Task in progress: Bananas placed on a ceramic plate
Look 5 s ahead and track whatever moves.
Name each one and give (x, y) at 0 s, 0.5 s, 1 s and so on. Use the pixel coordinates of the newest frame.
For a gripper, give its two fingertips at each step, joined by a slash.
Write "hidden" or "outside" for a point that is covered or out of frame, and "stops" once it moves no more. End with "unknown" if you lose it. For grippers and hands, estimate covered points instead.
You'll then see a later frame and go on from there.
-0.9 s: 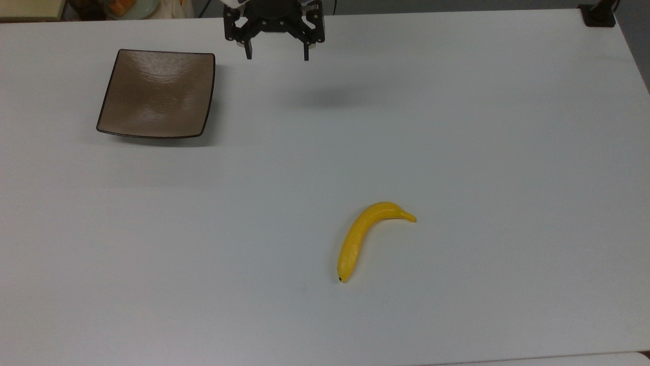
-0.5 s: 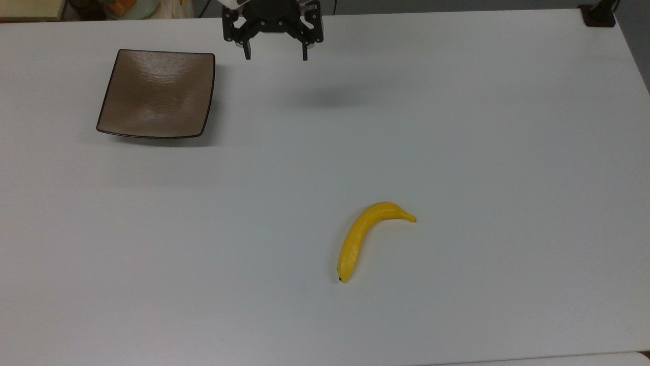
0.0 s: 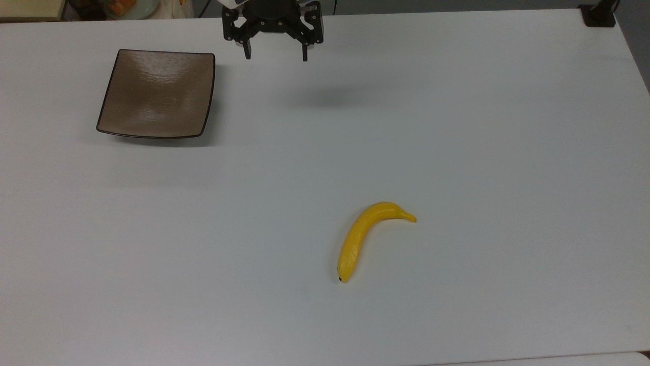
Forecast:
yellow banana: (364, 230) (364, 230) (364, 230) (364, 230) (364, 230) (364, 231) (360, 233) (337, 192) (301, 137) (246, 96) (174, 76)
gripper: (251, 55)/(303, 58) (259, 57)/(310, 61) (299, 108)/(347, 120) (332, 165)/(376, 184) (348, 204)/(387, 226) (353, 218)/(380, 234) (355, 227)/(367, 234) (329, 179)/(343, 186) (291, 122)/(306, 126) (234, 77)/(250, 81) (158, 59)/(173, 64)

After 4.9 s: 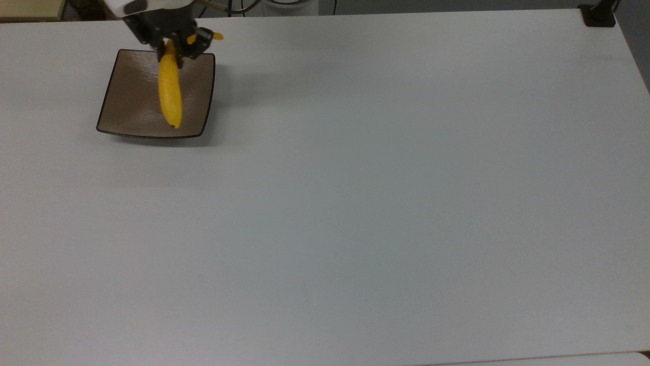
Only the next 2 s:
yellow banana: (176, 74) (159, 85) (150, 90) (154, 89) (164, 88)
gripper: (164, 59)/(180, 64) (137, 56)/(168, 66) (136, 55)/(185, 69) (208, 71)/(258, 78) (281, 75)/(332, 77)

